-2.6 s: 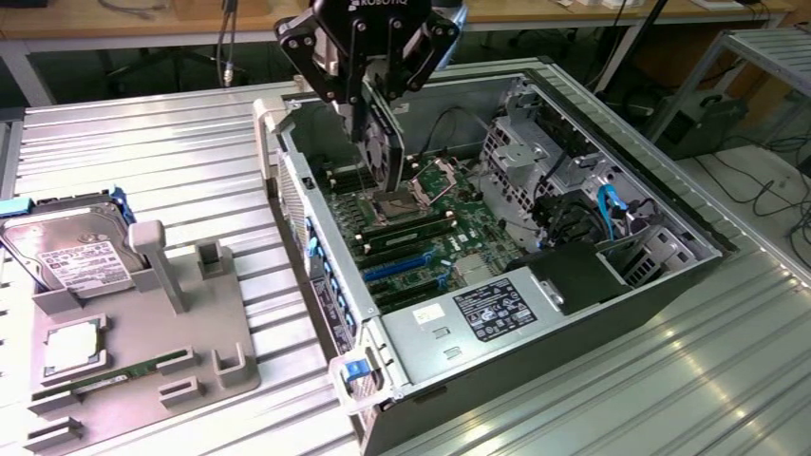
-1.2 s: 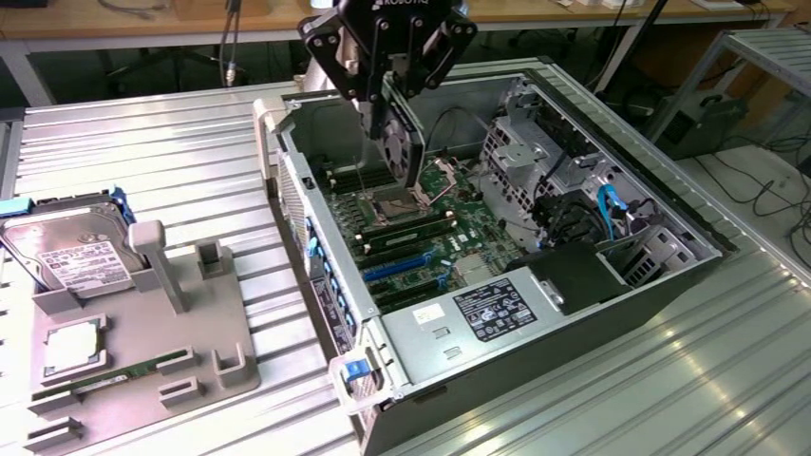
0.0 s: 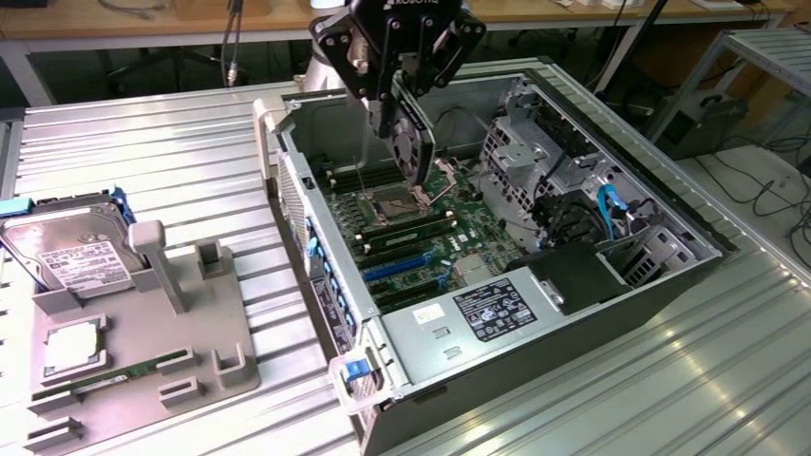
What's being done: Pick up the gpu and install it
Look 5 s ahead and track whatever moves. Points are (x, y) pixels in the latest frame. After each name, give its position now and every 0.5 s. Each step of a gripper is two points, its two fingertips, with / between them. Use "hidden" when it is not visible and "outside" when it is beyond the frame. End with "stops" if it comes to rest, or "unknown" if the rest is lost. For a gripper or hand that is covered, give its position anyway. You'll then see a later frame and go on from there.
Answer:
graphics card with fan: (402, 127) (408, 126) (415, 124) (422, 123) (431, 121) (437, 120) (445, 119) (453, 117) (459, 116) (466, 115) (473, 114)
gripper: (402, 130)/(382, 133) (406, 129)/(387, 132) (412, 128)/(393, 131) (420, 127)/(402, 130) (428, 125)/(410, 129) (434, 124)/(415, 128) (443, 123)/(425, 126) (448, 122)/(430, 125) (453, 121)/(436, 124) (459, 120)/(442, 123) (468, 119)/(451, 122)

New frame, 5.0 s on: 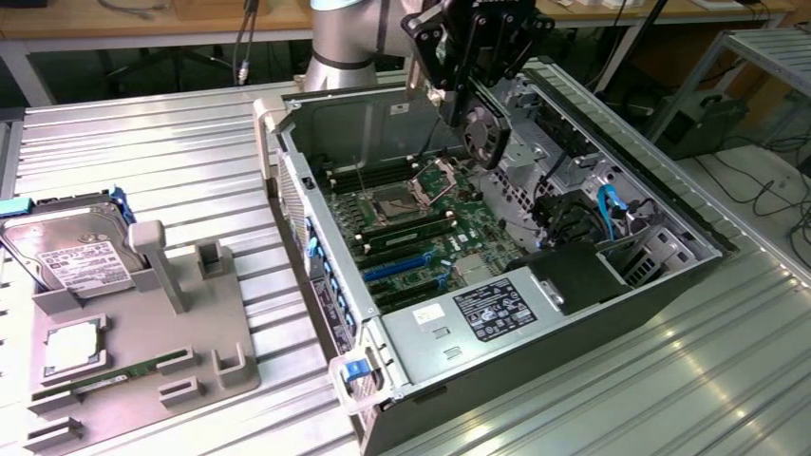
graphics card with fan: (473, 114) (481, 113) (488, 112) (492, 111) stops
gripper: (468, 119)/(451, 122) (480, 117)/(463, 120) (487, 116)/(471, 119) stops

